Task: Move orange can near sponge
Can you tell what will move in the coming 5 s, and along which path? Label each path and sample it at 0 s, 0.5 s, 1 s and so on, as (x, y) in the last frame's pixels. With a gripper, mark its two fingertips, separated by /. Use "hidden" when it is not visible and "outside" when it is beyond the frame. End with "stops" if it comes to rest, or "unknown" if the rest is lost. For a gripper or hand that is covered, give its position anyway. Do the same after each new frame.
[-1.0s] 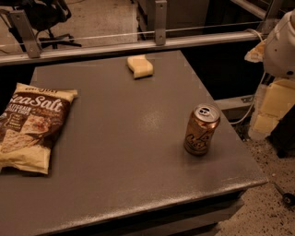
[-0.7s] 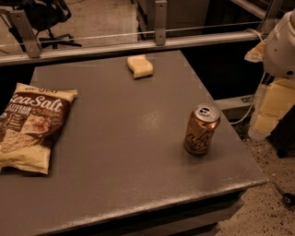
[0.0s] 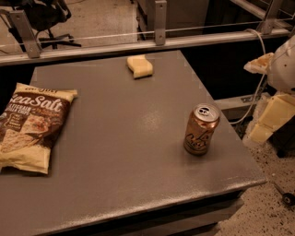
orange soda can: (202, 130) (202, 130) (199, 130) (196, 130) (192, 130) (190, 131) (199, 116) (211, 95) (231, 70) (230, 69) (229, 50)
robot gripper: (248, 144)/(245, 67) (220, 151)/(223, 82) (202, 152)/(206, 90) (188, 149)/(192, 94) (174, 146)/(178, 98) (174, 145)/(175, 103) (183, 128)/(183, 93) (197, 103)/(197, 75) (214, 73)/(218, 49) (213, 72)/(216, 49) (212, 53)/(217, 28)

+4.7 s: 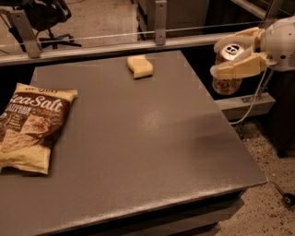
orange soda can: (229, 69) (229, 41) (219, 33) (206, 37) (194, 47) (181, 54) (172, 56) (167, 57) stops
robot gripper: (212, 71)/(216, 48) (211, 44)/(217, 19) (203, 33)/(211, 11) (192, 34)/(201, 17) (180, 42)/(189, 29) (169, 47)/(177, 37) (160, 49)/(168, 40) (154, 49)/(162, 40) (153, 50)/(164, 39) (157, 53)/(181, 32) (172, 52)/(198, 20)

